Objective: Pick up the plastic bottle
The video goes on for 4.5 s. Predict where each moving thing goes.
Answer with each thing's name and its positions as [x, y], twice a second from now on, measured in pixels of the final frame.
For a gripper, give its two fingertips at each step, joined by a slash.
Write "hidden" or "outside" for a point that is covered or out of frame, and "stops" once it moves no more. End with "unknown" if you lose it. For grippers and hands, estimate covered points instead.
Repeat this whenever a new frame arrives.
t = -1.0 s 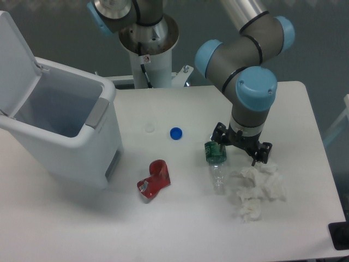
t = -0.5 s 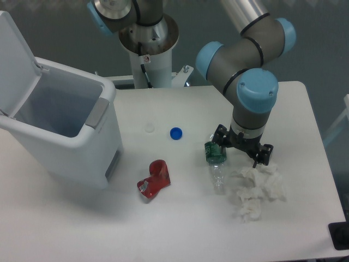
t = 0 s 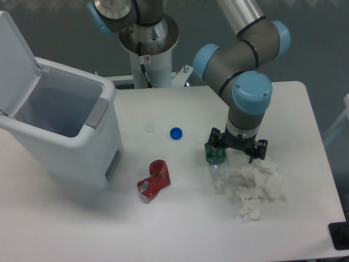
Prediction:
clear plastic bottle with green label: [216, 162] [216, 162] [216, 162] [216, 162] [216, 162] [216, 162] [216, 162] [222, 162] [234, 160] [246, 159]
gripper: [249, 160]/[219, 153] [242, 173]/[212, 172] [236, 186]/[206, 183] [239, 190]/[210, 185] [232, 192]/[208, 187] [228, 191]/[208, 187] [229, 191]/[209, 187] [224, 190]/[214, 188] [230, 188]/[227, 187] [247, 189]/[247, 189]

